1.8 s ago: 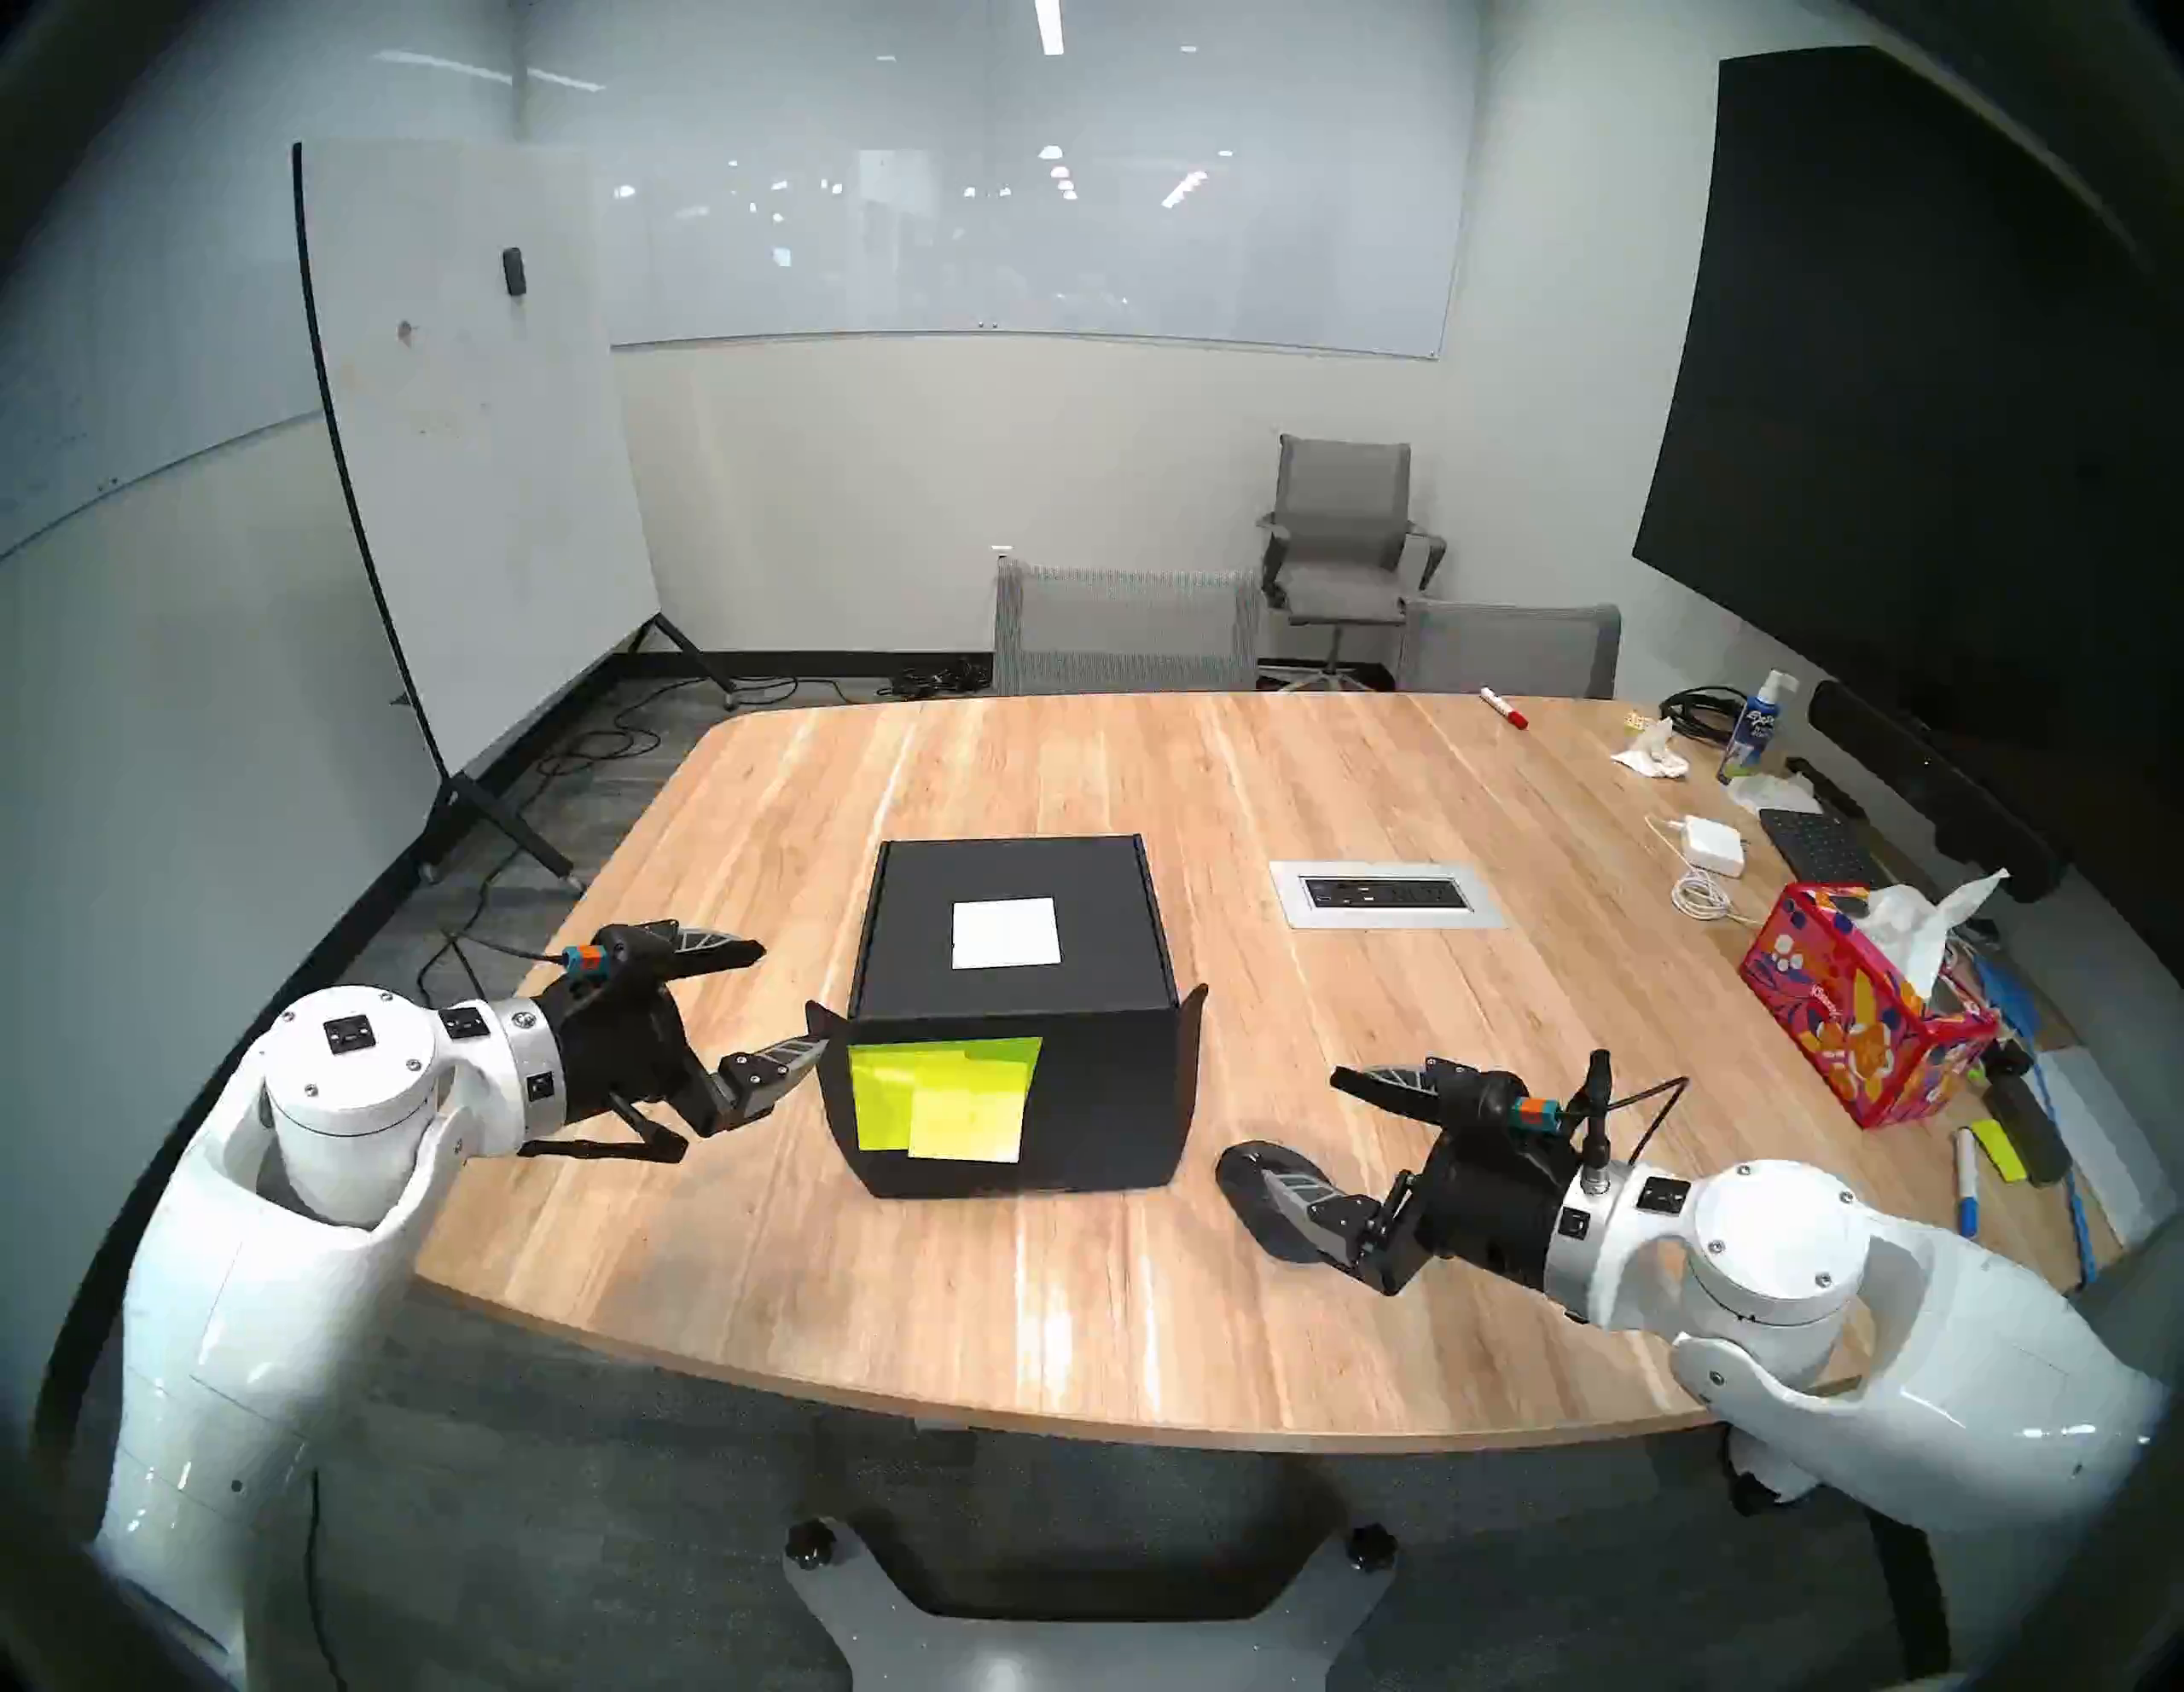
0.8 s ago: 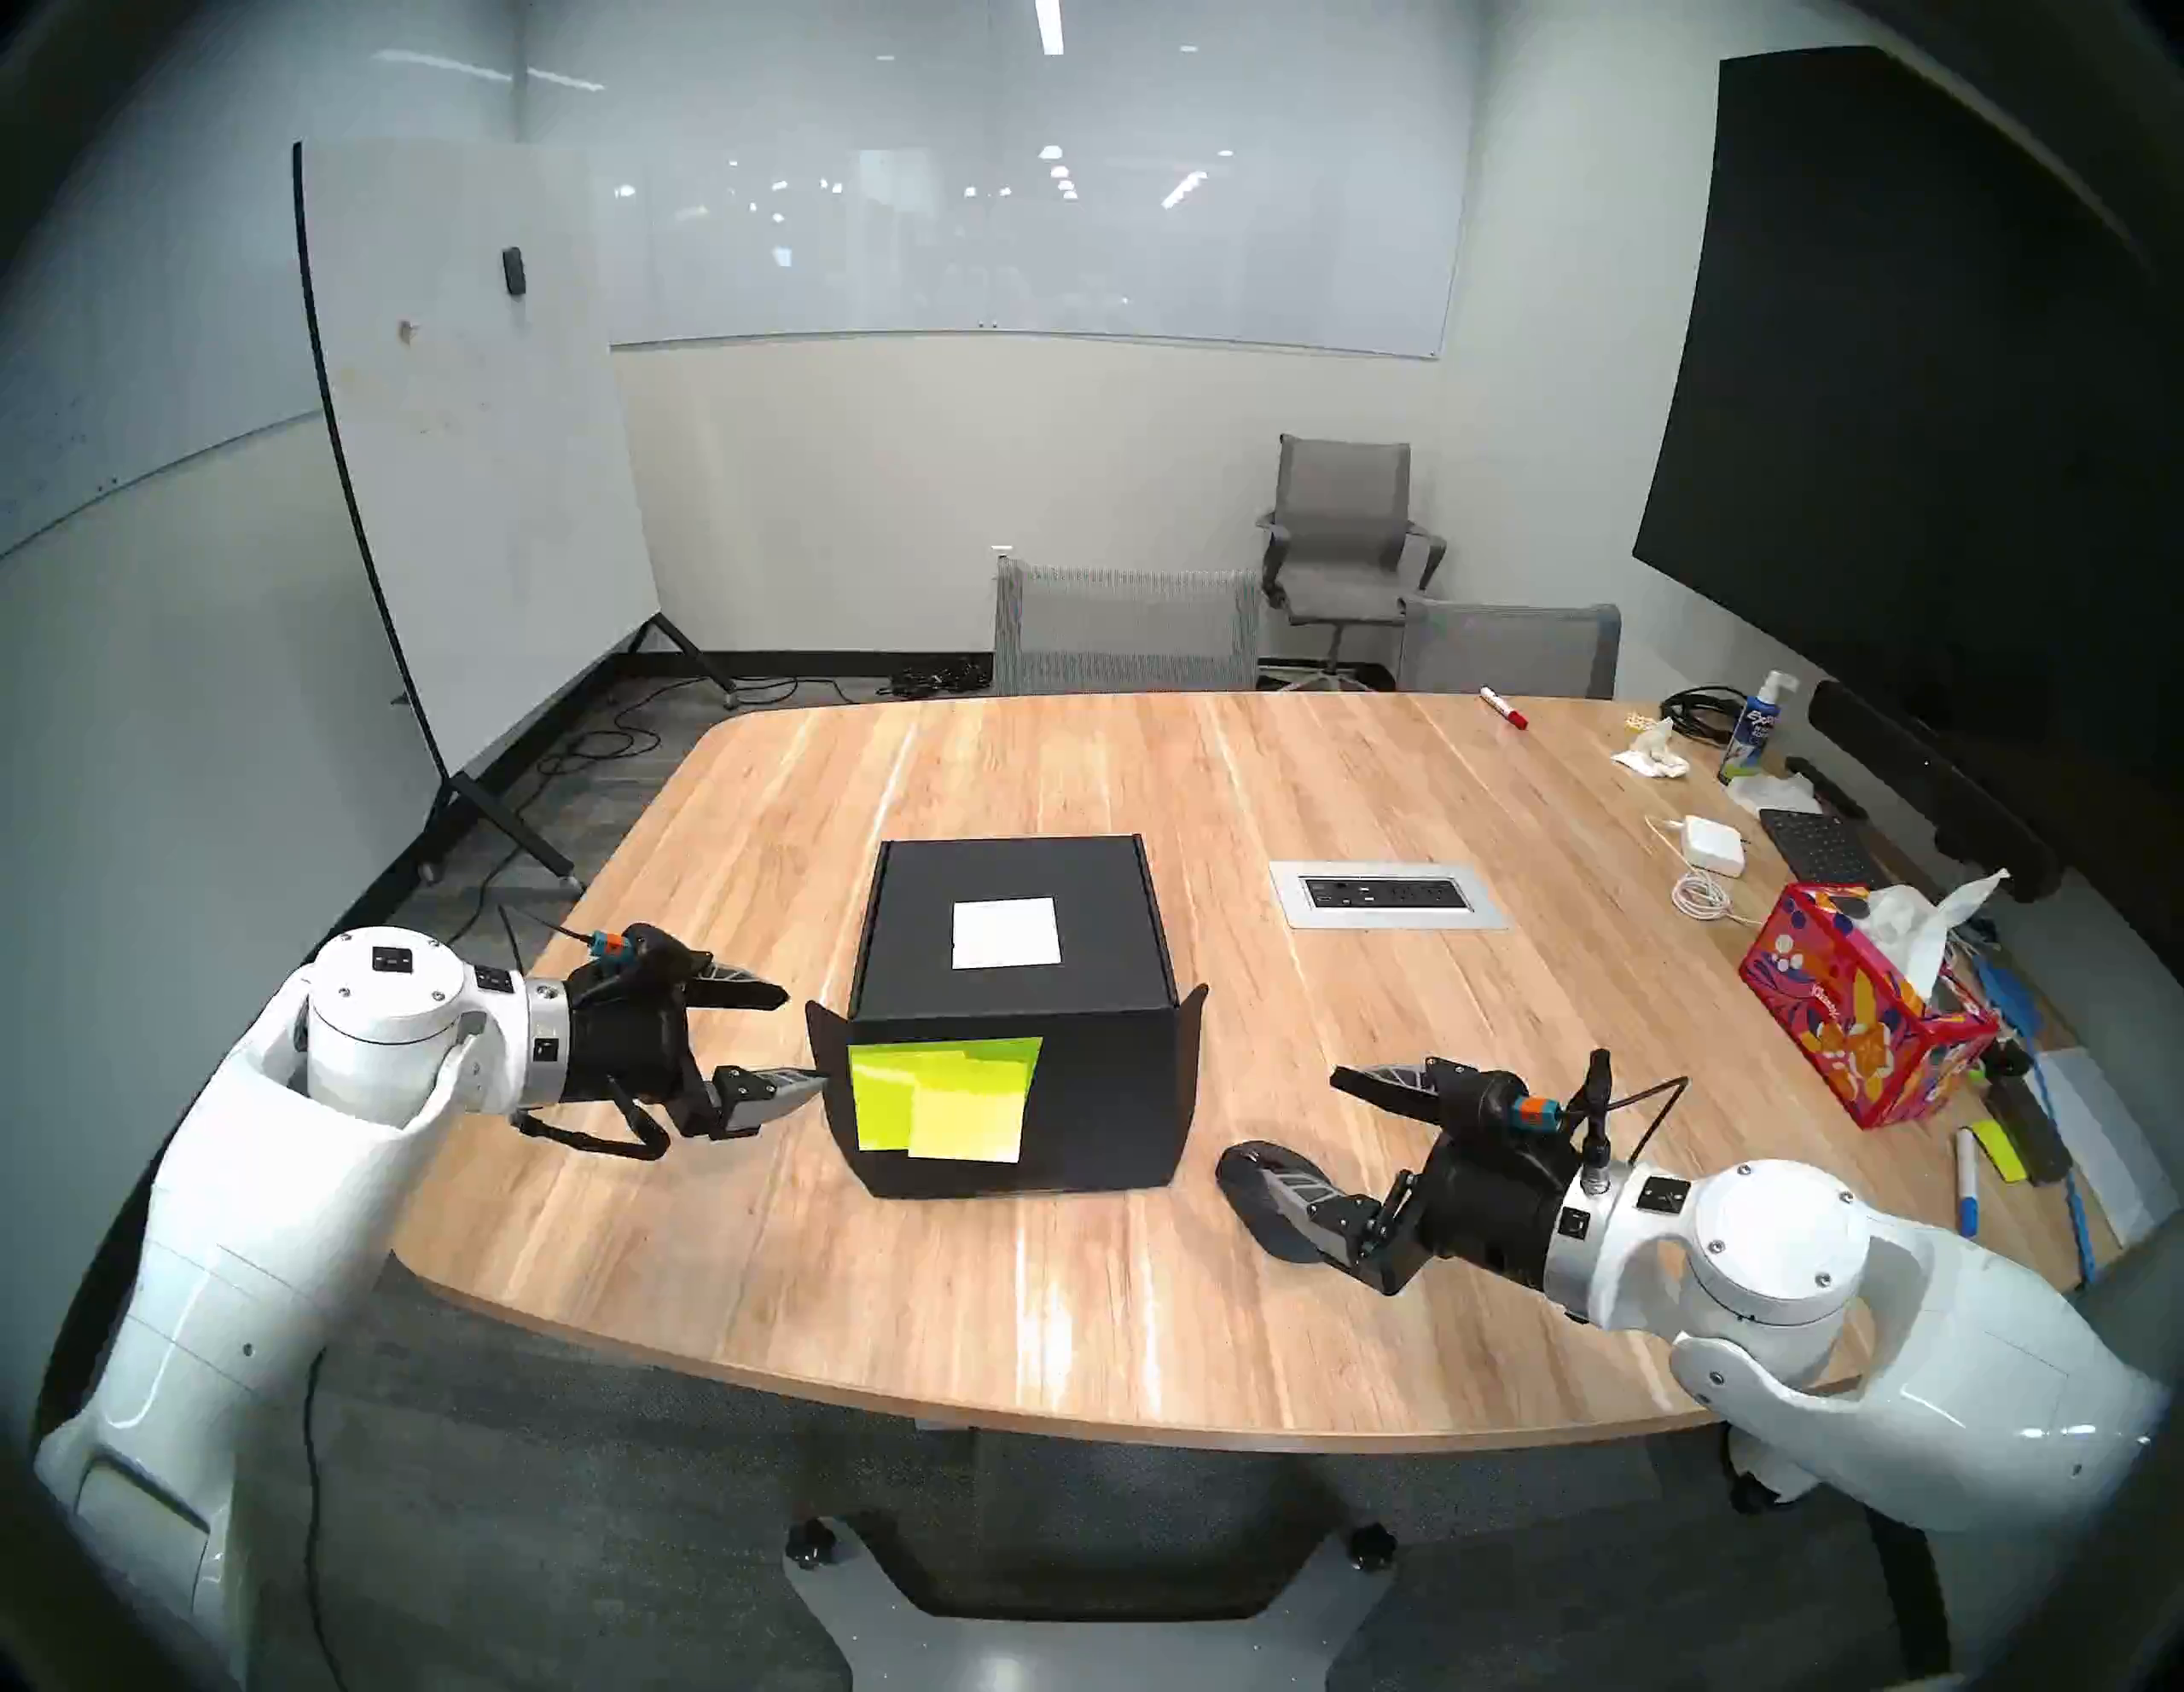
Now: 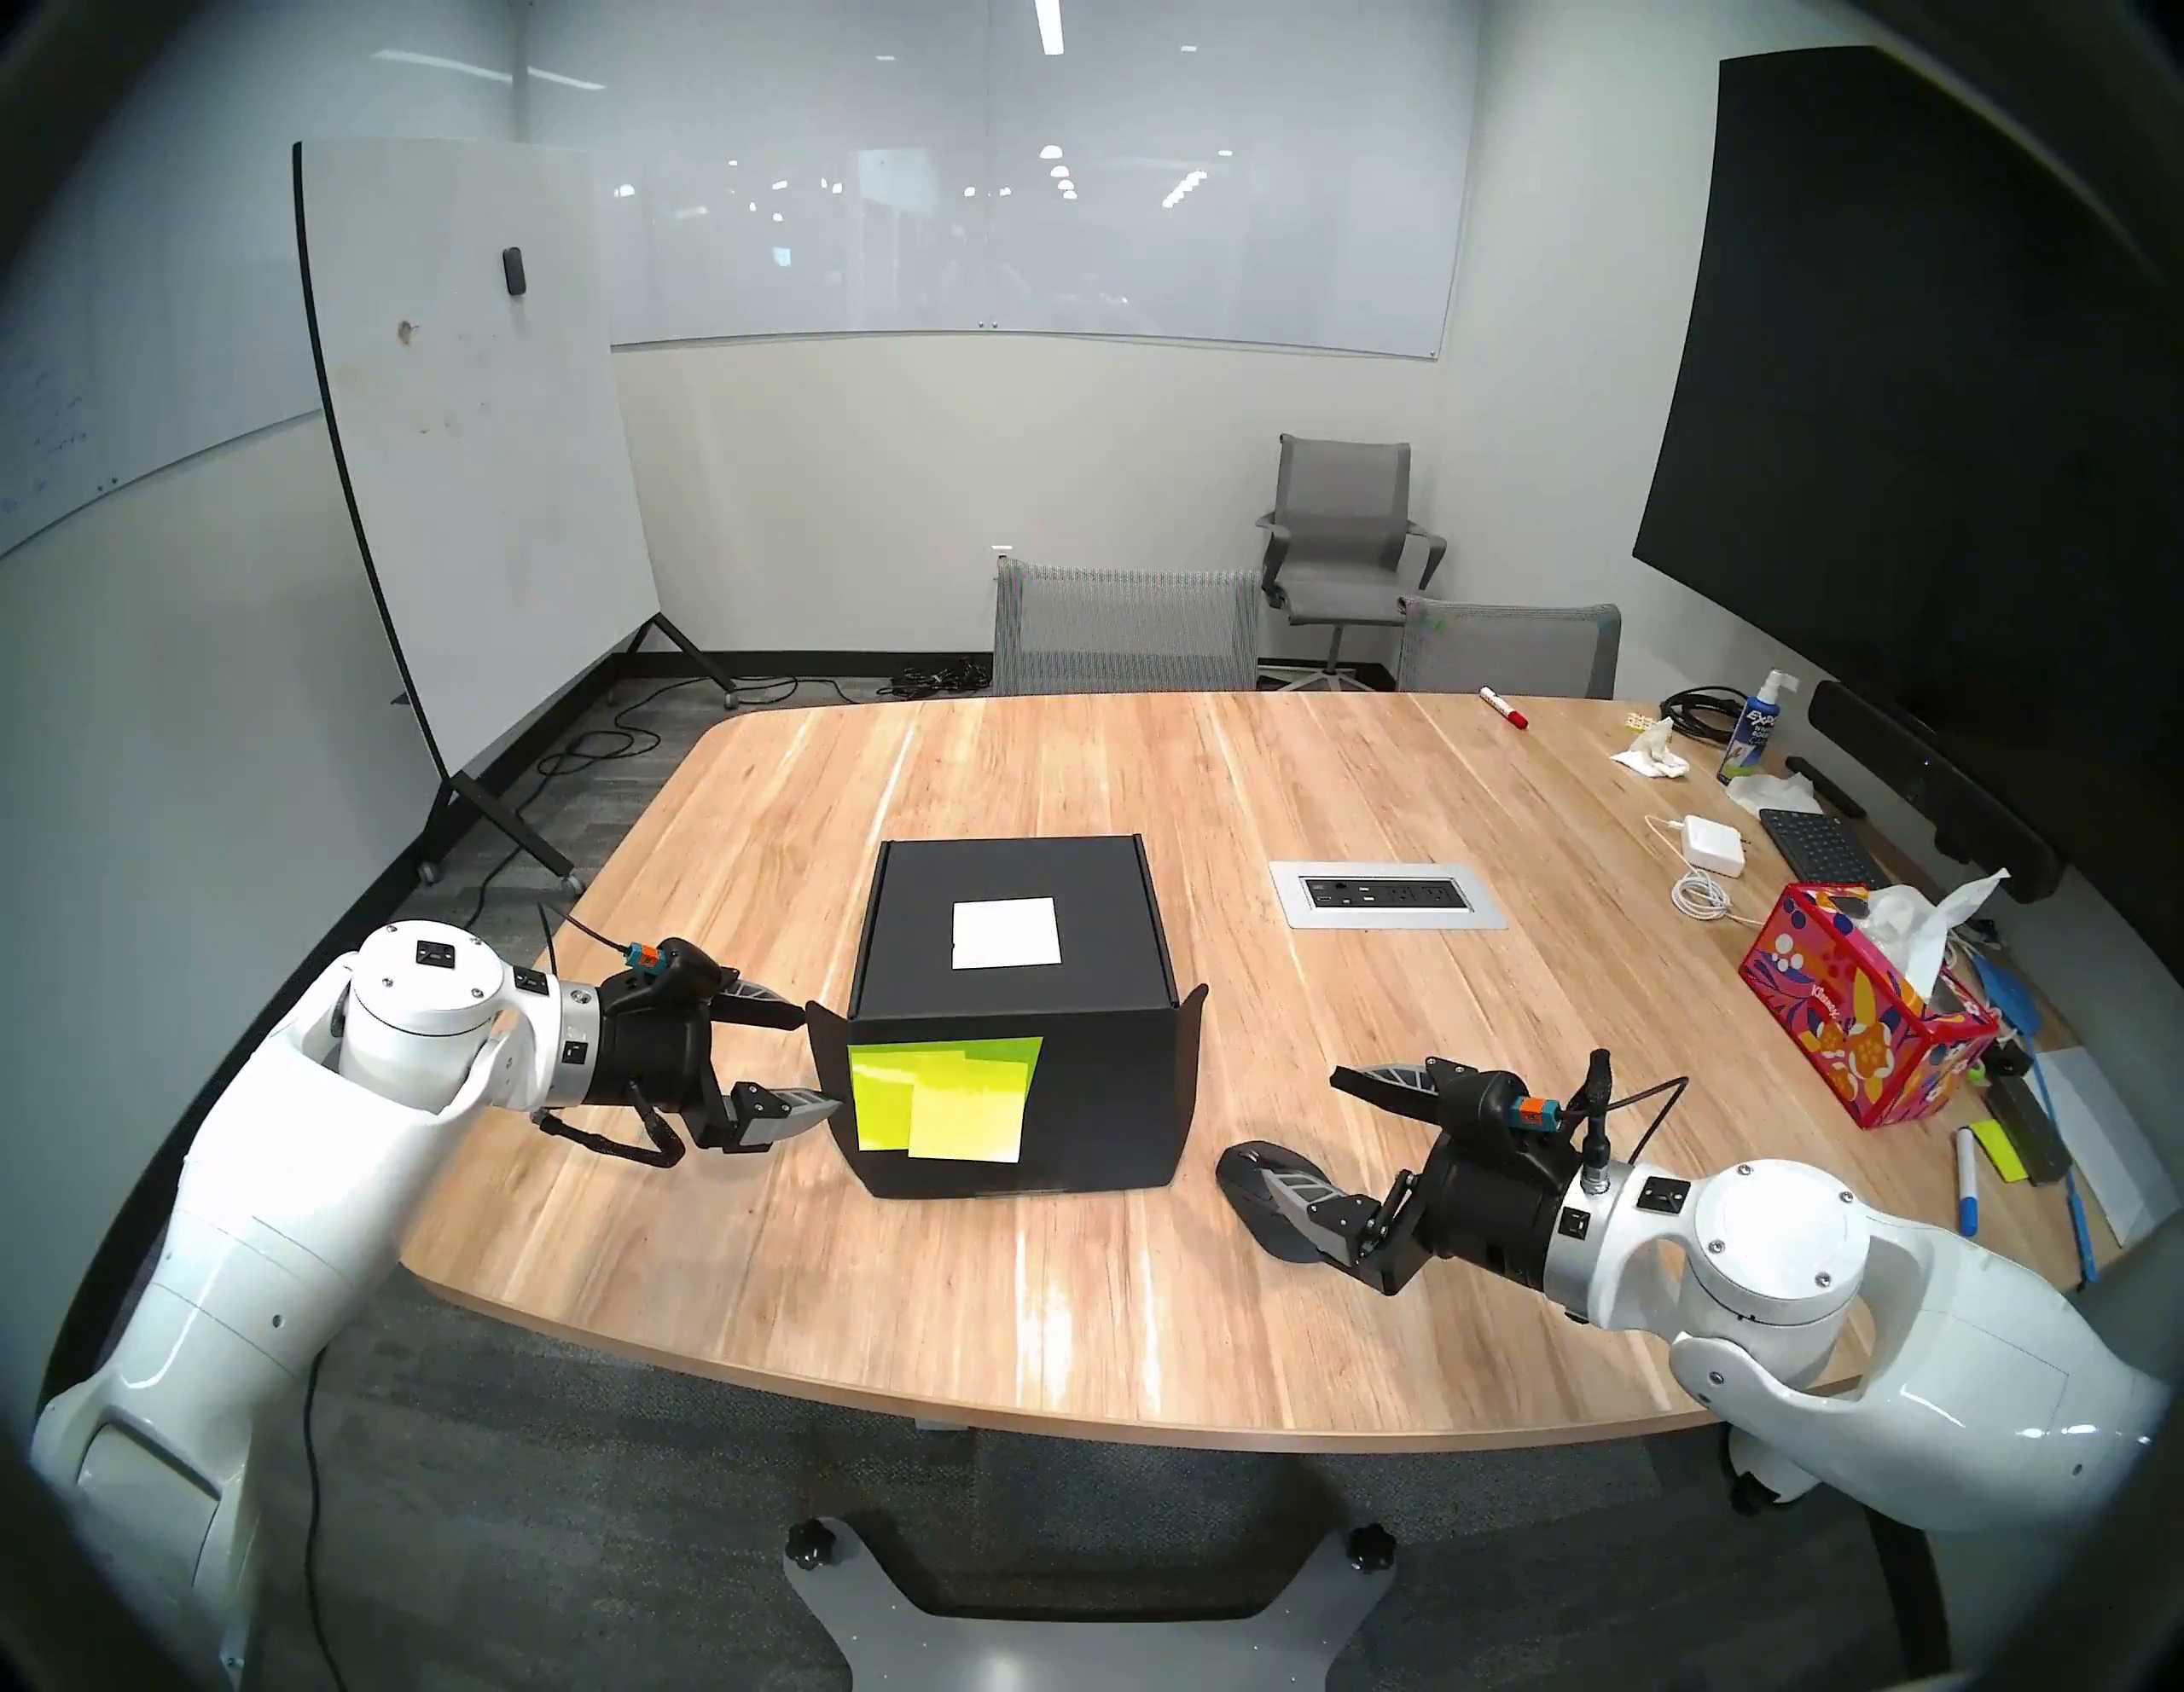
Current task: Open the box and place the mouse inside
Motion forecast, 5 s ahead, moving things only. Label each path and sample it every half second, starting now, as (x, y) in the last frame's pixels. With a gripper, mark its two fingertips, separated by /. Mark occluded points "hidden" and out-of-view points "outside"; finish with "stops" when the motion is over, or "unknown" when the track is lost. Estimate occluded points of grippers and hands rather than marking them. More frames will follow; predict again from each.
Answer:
robot's left gripper: (810, 1017)/(845, 1091) (816, 1019)/(850, 1092) (825, 1060)/(826, 1063) (806, 1050)/(831, 1119) (812, 1060)/(834, 1130) (825, 1062)/(848, 1132) (834, 1079)/(857, 1150) (837, 1081)/(860, 1153) (840, 1088)/(862, 1160) (848, 1086)/(871, 1159) (856, 1089)/(881, 1162)

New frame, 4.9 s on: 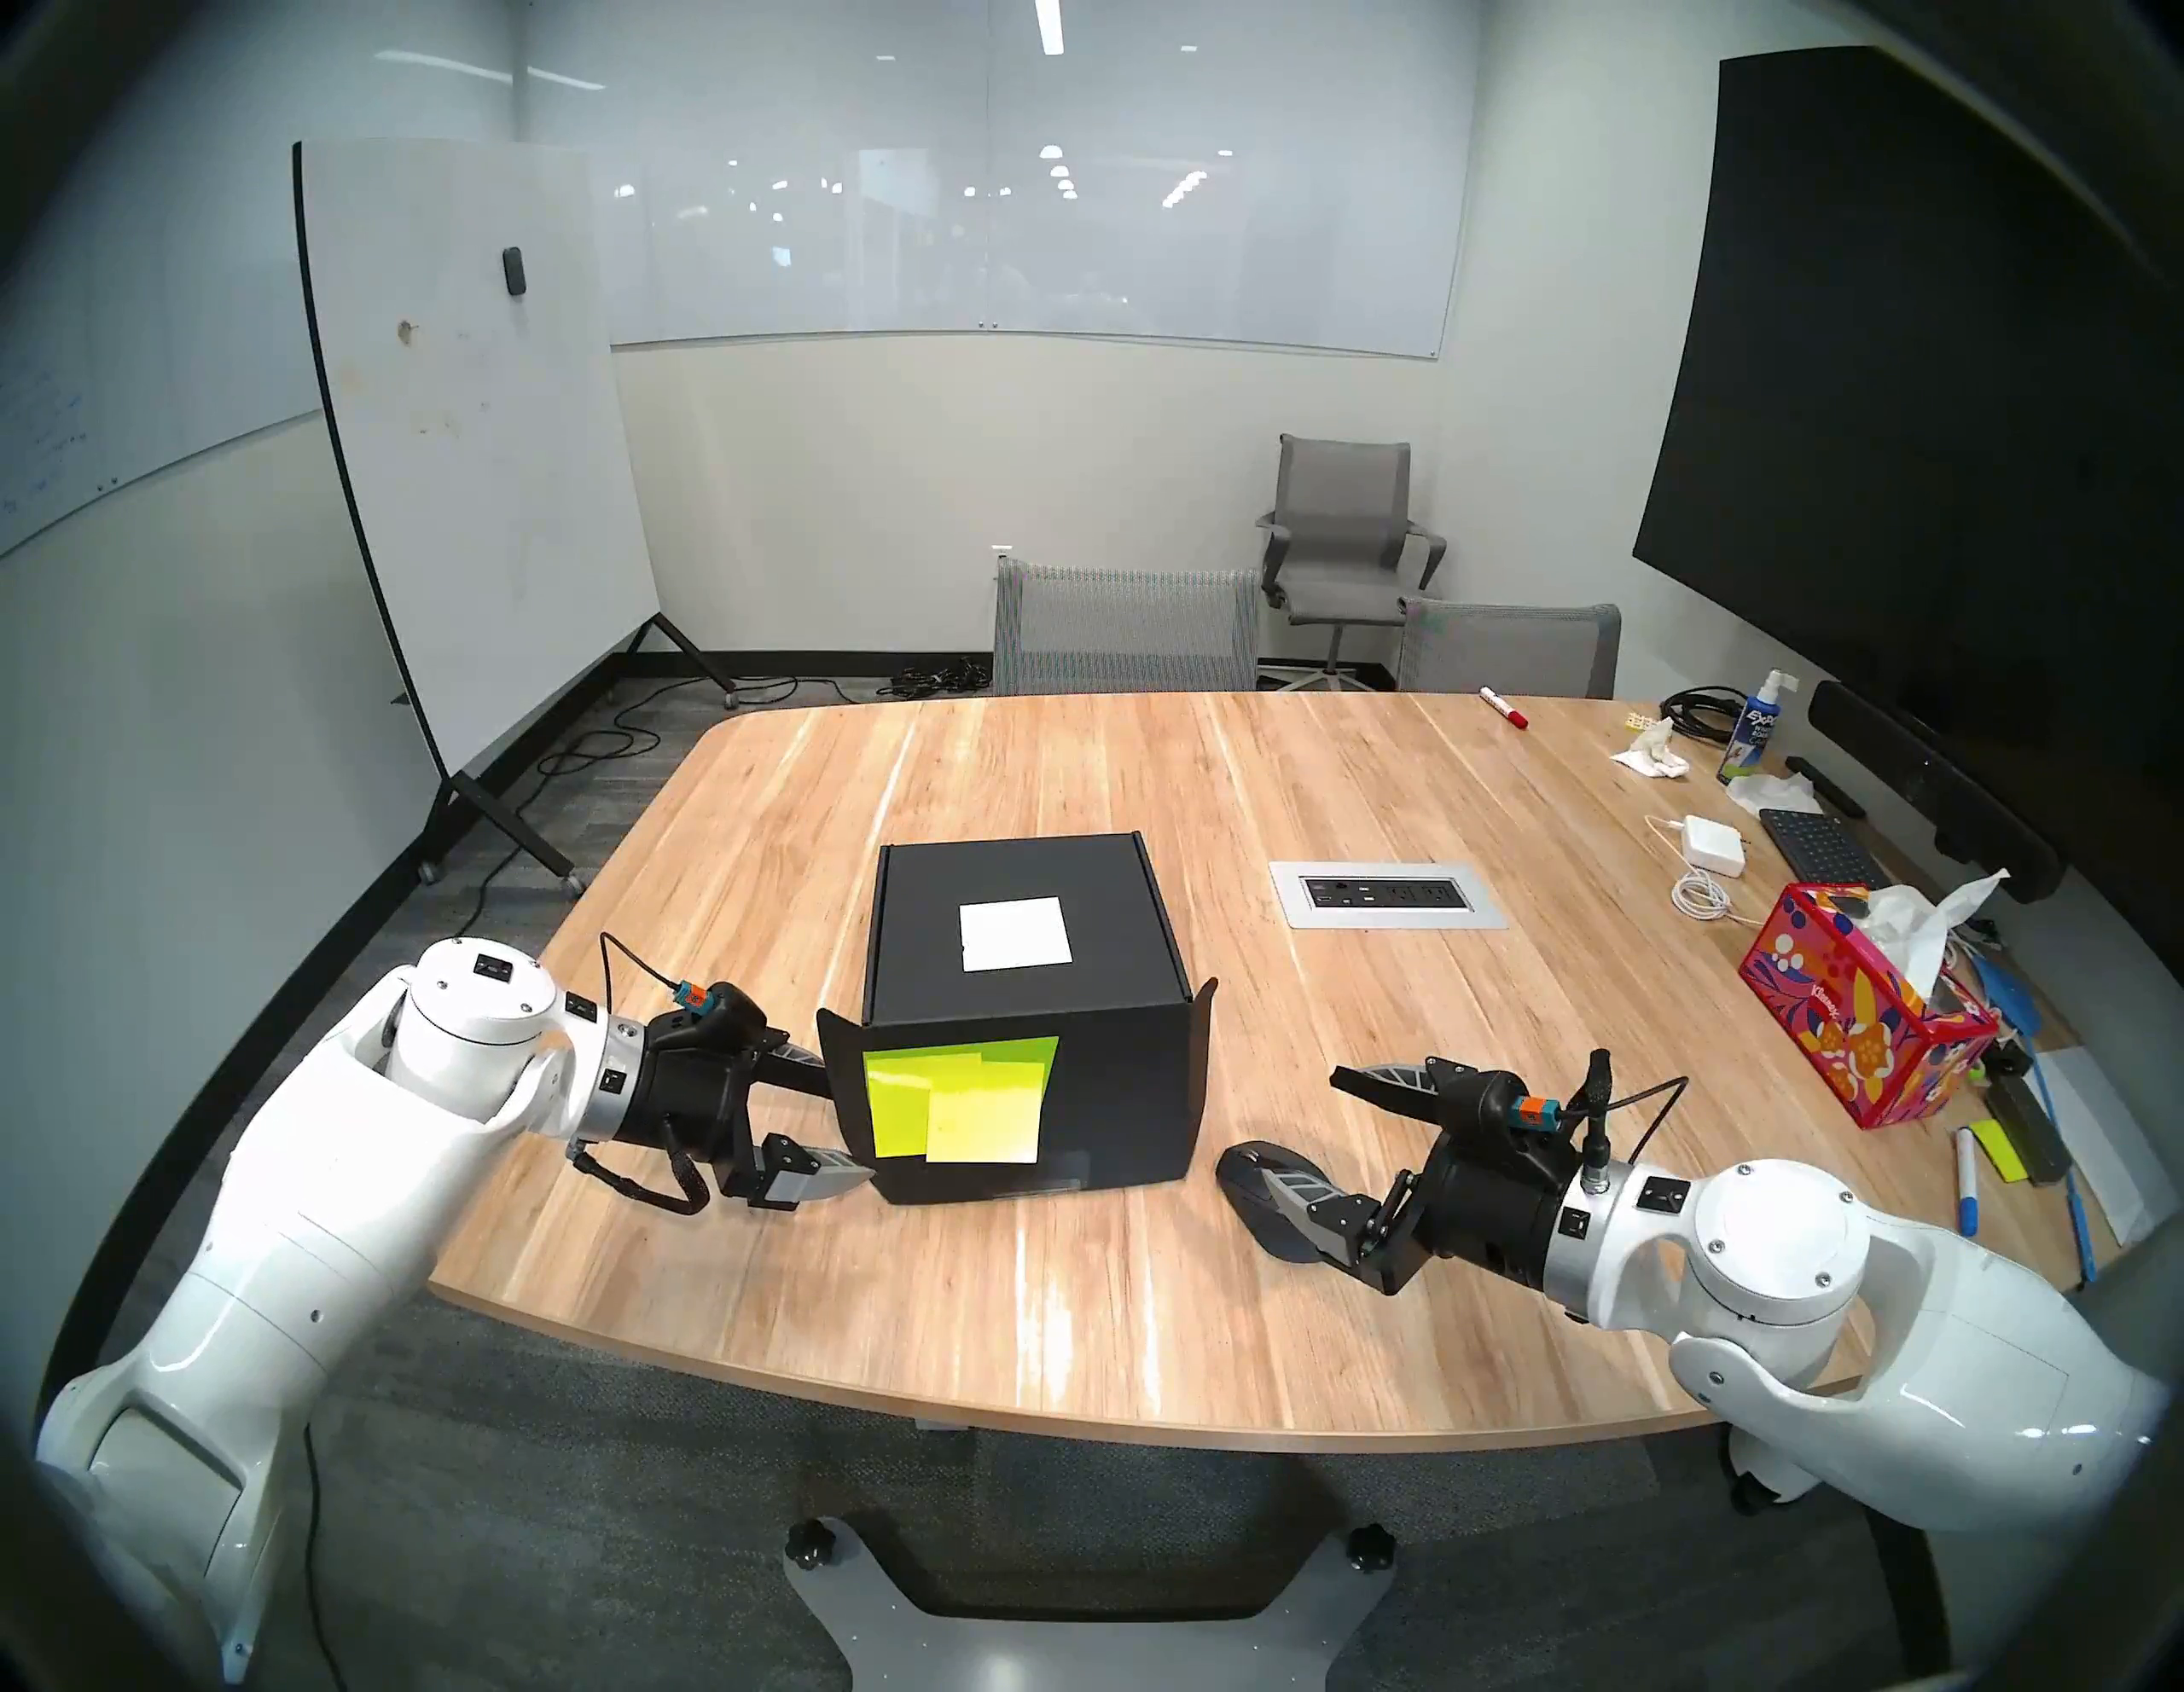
black cardboard box: (1020, 1017) (1032, 1011) (1037, 1004) (1035, 1003) (1031, 1000) (1026, 995) (1021, 990) (1018, 984) (1022, 973) (1027, 962) (1039, 930)
robot's left gripper: (855, 1088)/(880, 1161) (858, 1093)/(882, 1161) (871, 1129)/(872, 1133) (863, 1131)/(864, 1133) (852, 1116)/(853, 1118) (845, 1074)/(846, 1076) (832, 1052)/(833, 1054) (822, 1042)/(823, 1044) (828, 1005)/(829, 1006) (846, 968)/(847, 969) (866, 899)/(867, 899)

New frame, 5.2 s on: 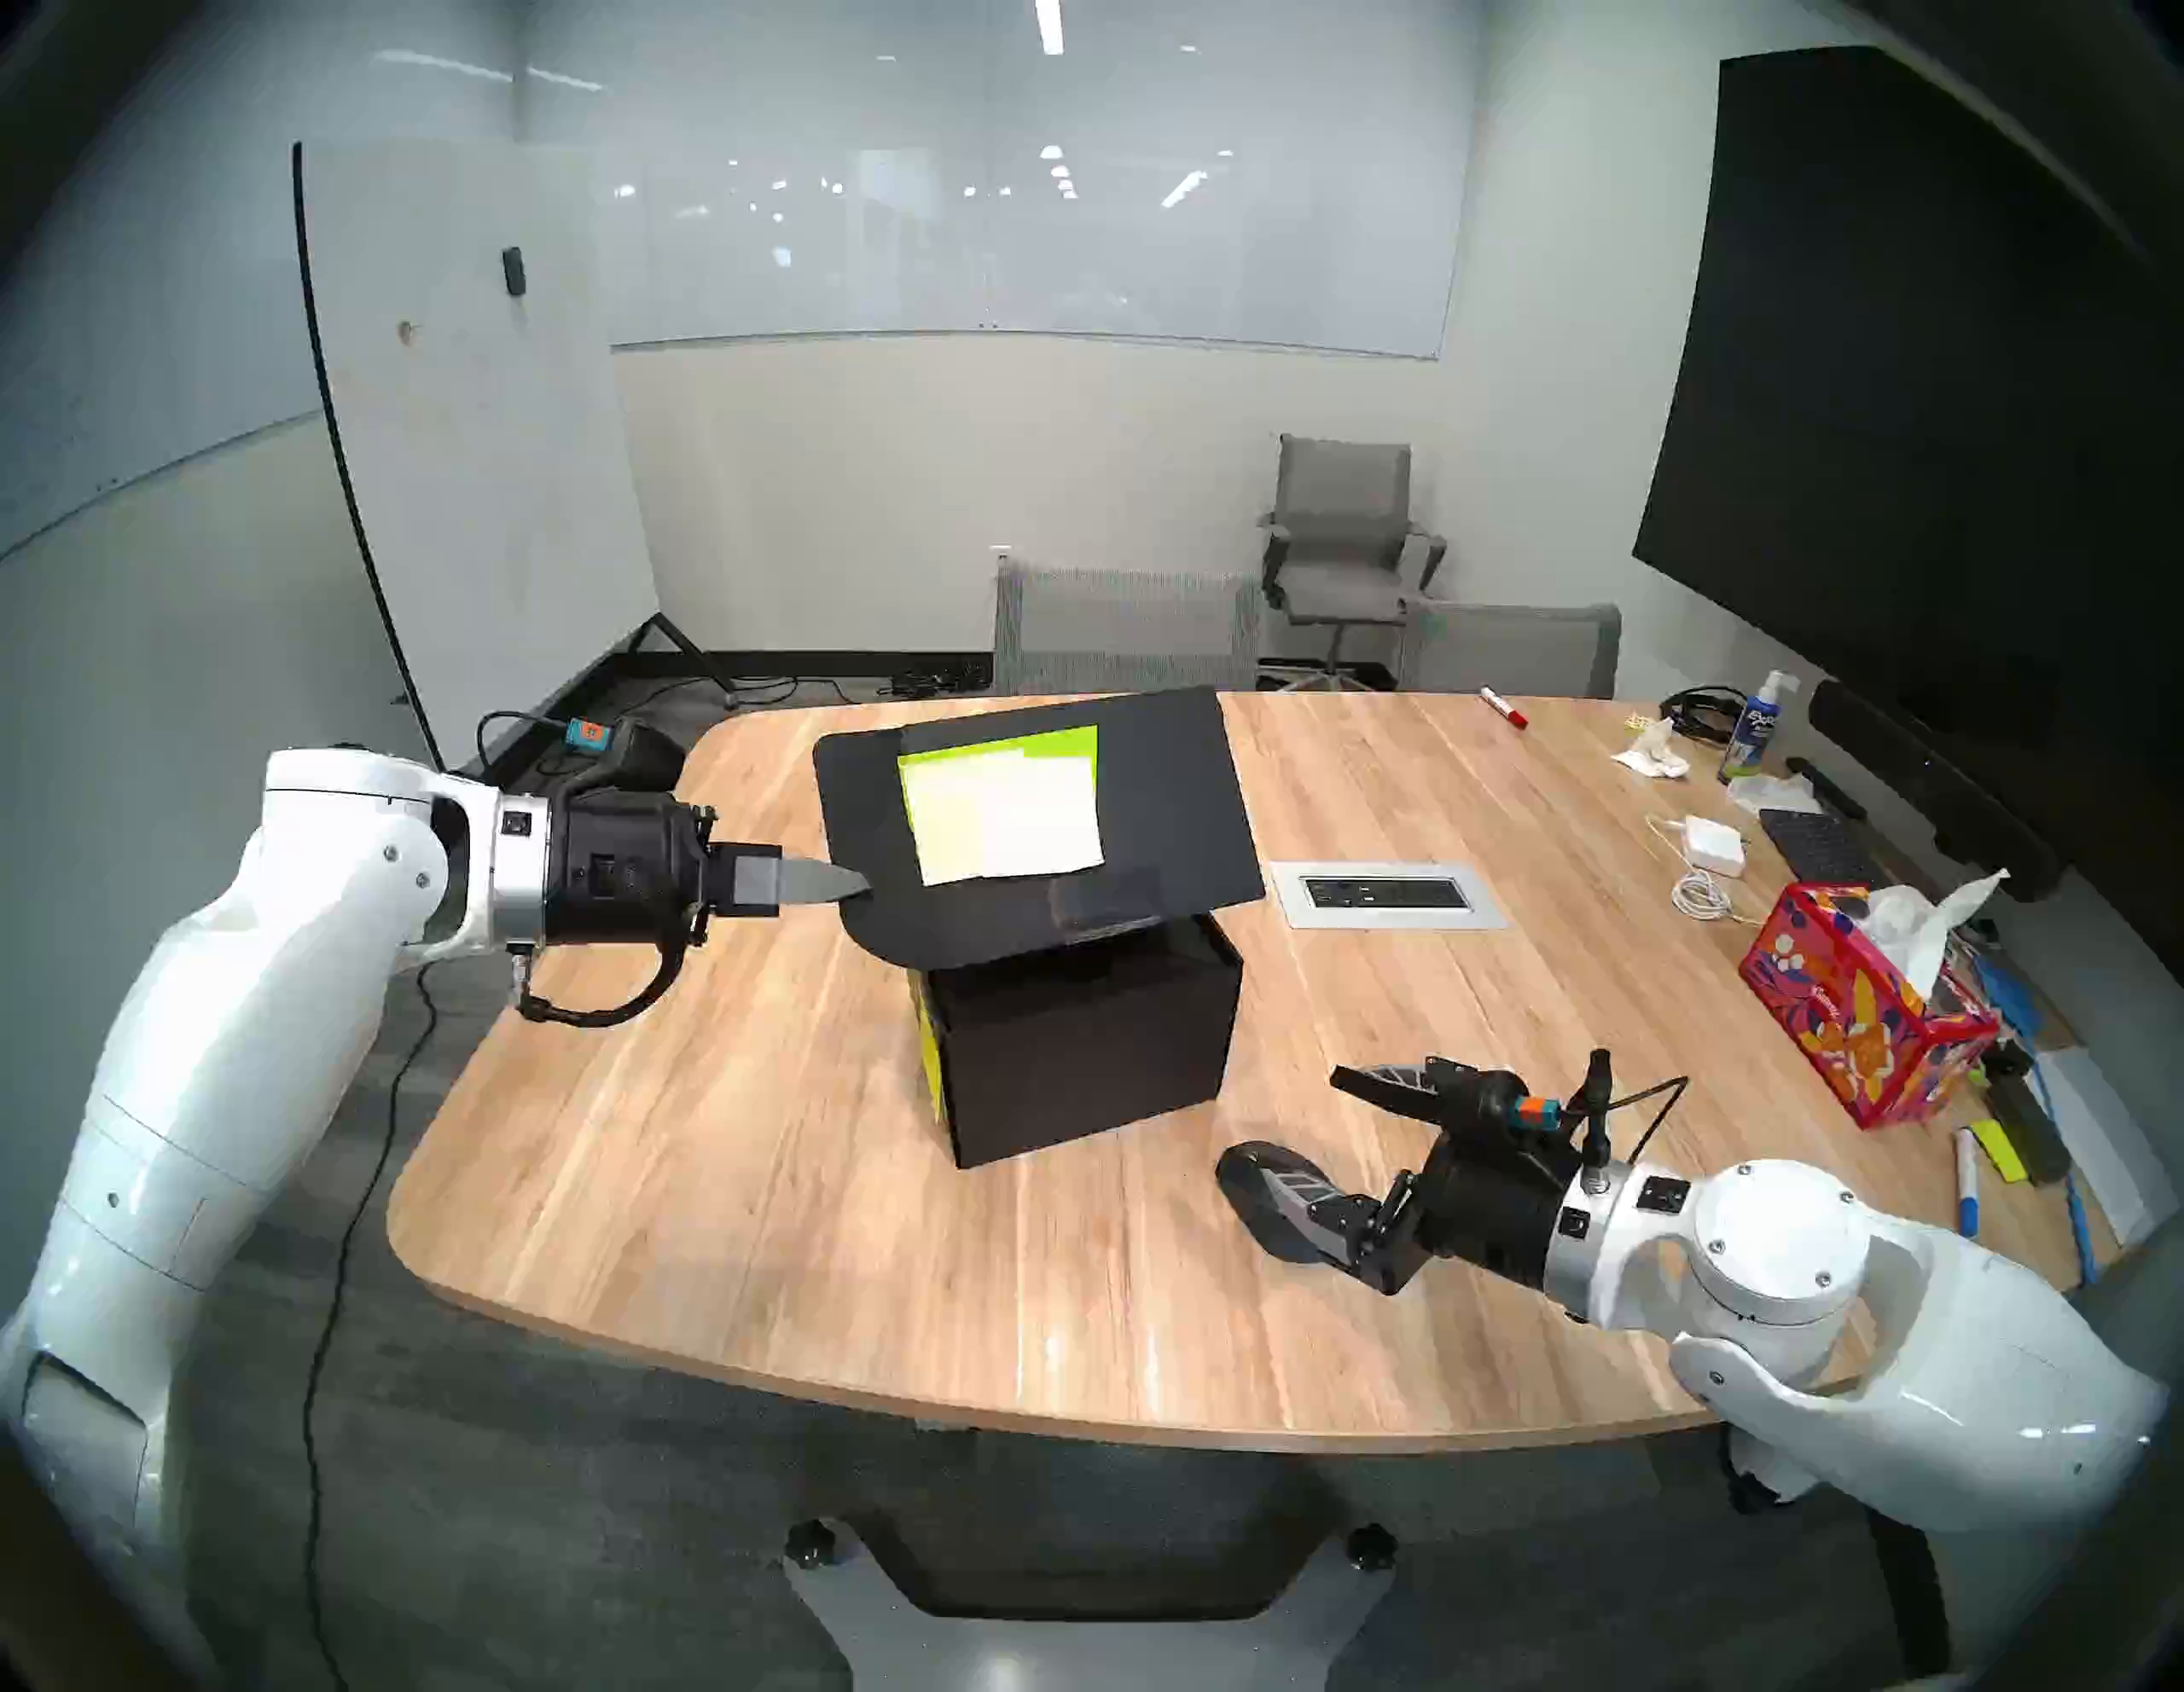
black cardboard box: (1044, 918) (1058, 897) (1061, 884) (1049, 900) (1021, 914) (995, 927) (989, 923) (990, 913) (996, 897) (998, 886) (996, 879)
robot's left gripper: (868, 876)/(869, 876) (883, 850)/(885, 850) (878, 819)/(880, 818) (847, 833)/(849, 832) (802, 833)/(803, 832) (750, 849)/(751, 848) (751, 854)/(752, 854) (767, 811)/(769, 810) (786, 794)/(788, 793) (775, 738)/(777, 736) (772, 722)/(775, 719)

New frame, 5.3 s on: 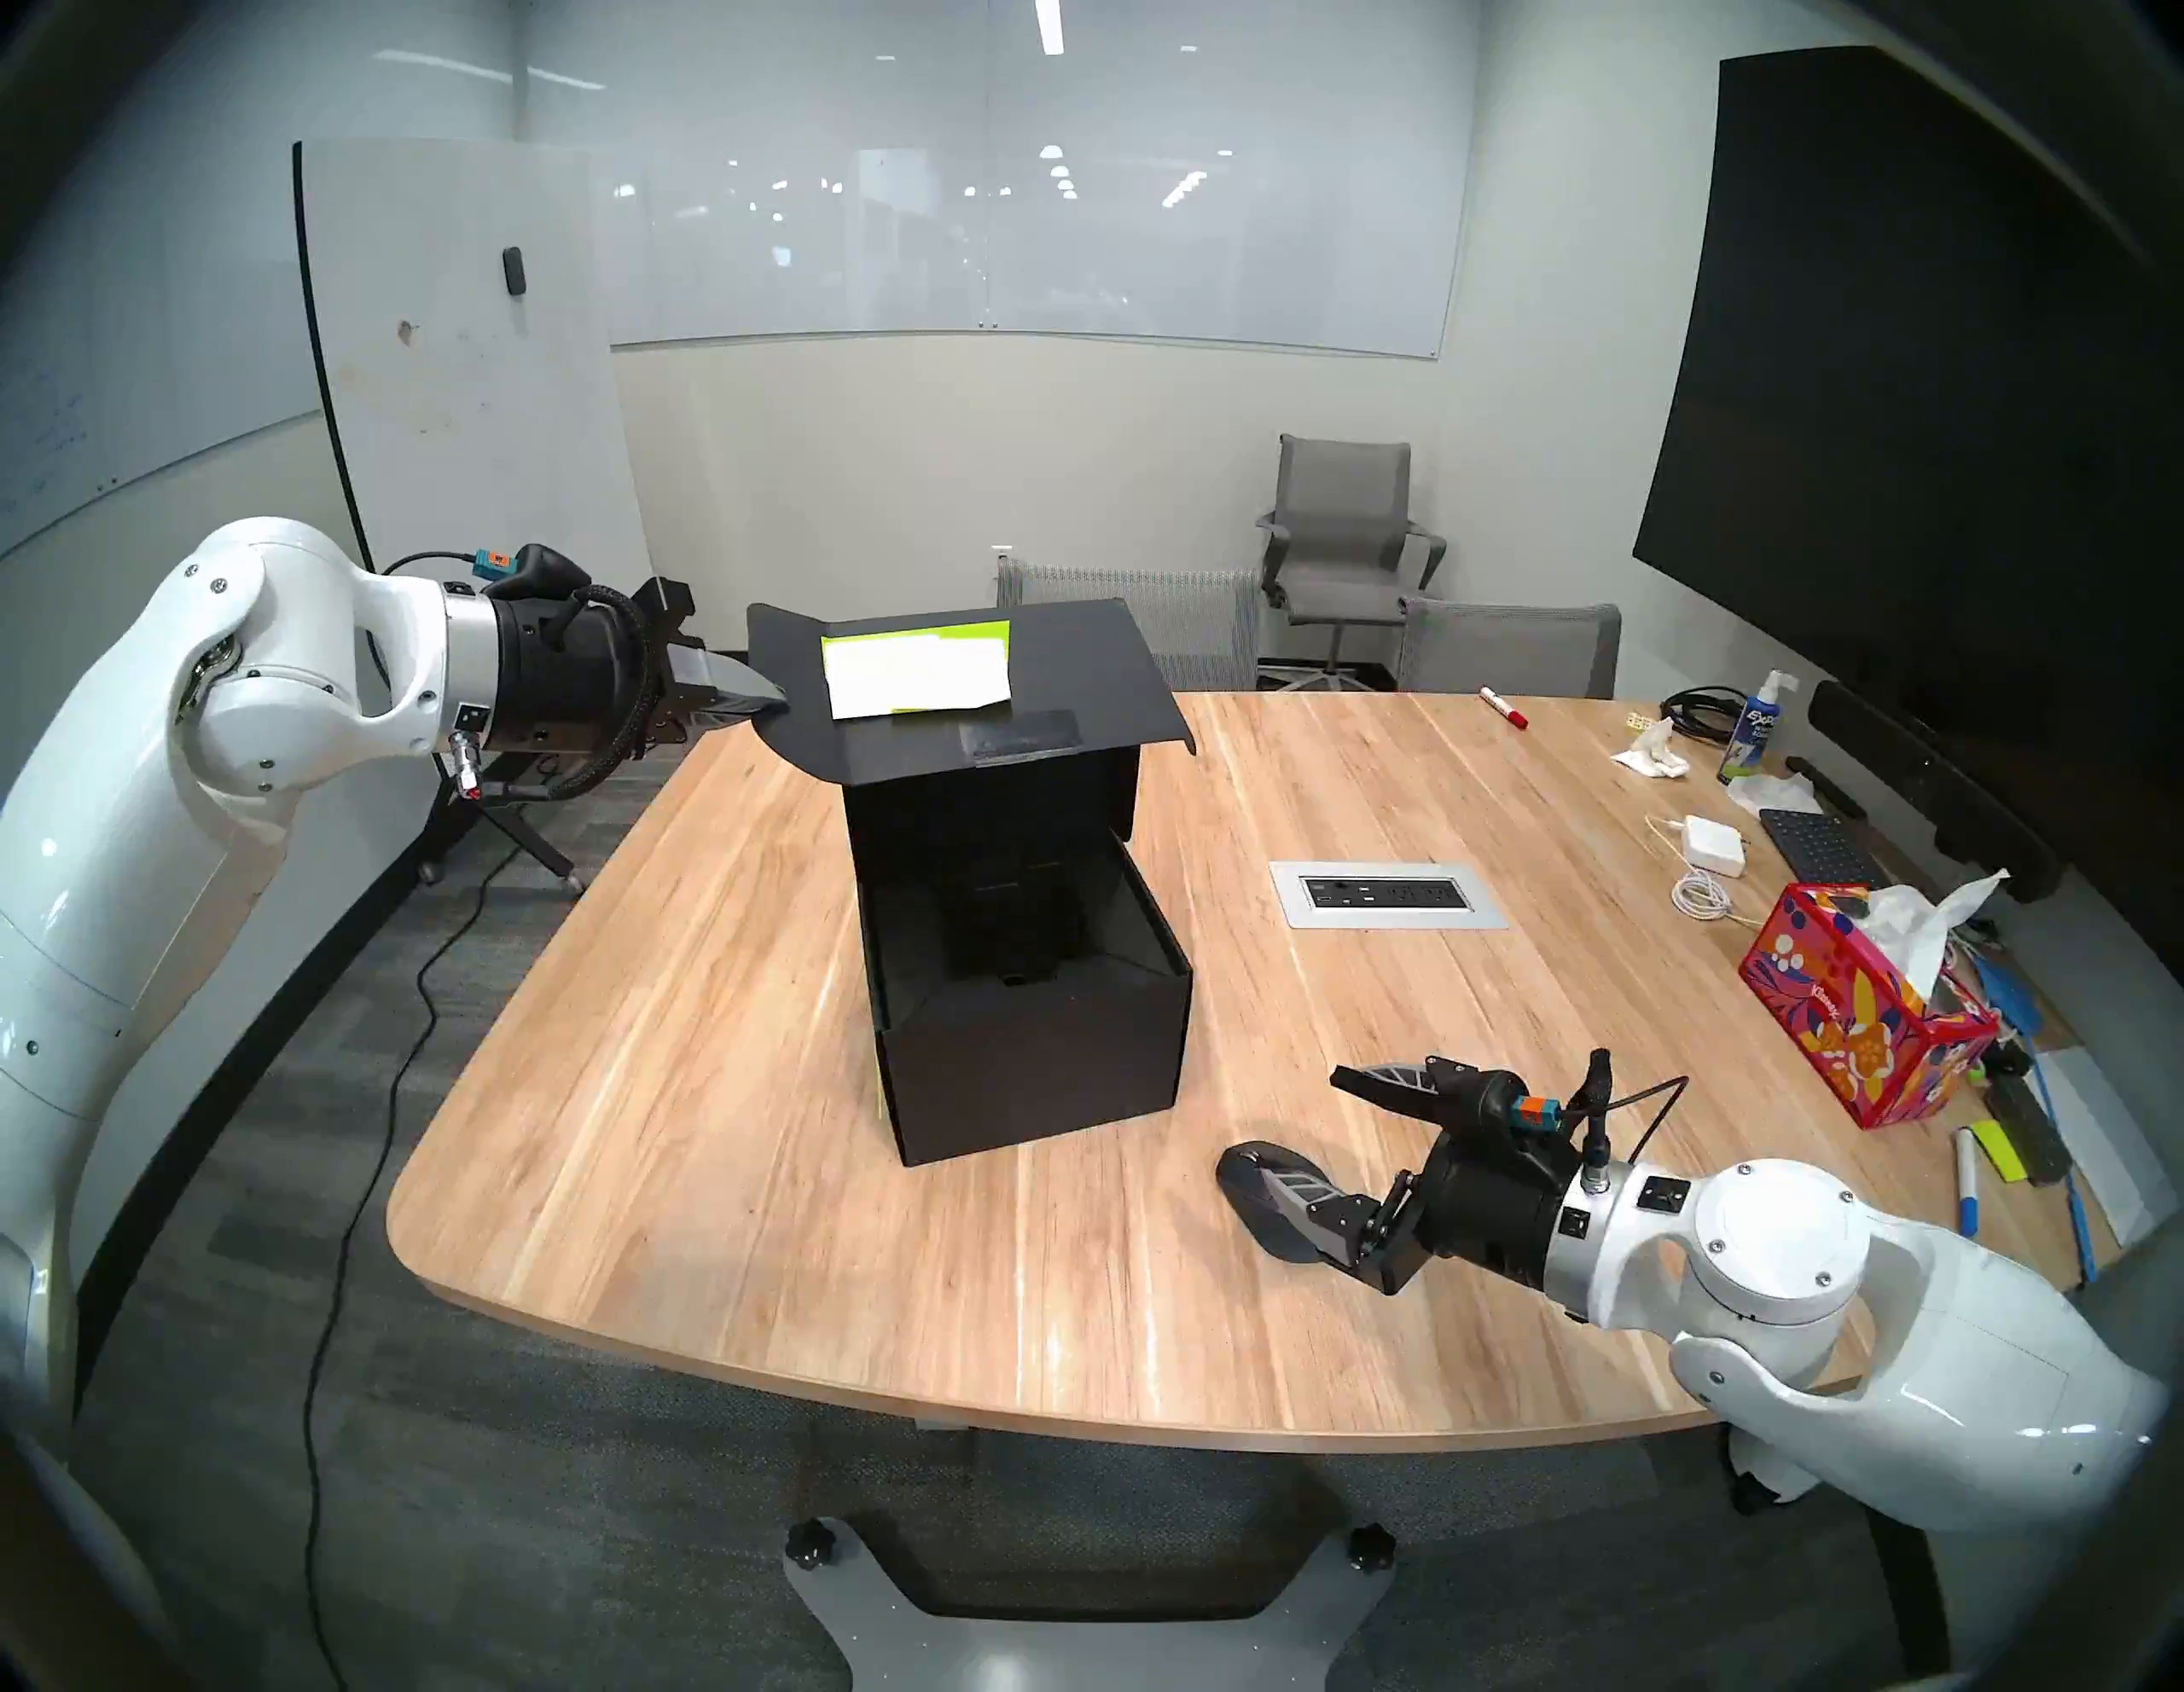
robot's left gripper: (778, 691)/(780, 689) (767, 647)/(770, 644) (781, 641)/(784, 638) (776, 623)/(779, 620) (780, 615)/(783, 612) (790, 613)/(793, 610) (779, 622)/(808, 599) (785, 621)/(816, 597) (740, 638)/(818, 574) (724, 640)/(806, 570) (690, 667)/(773, 602)

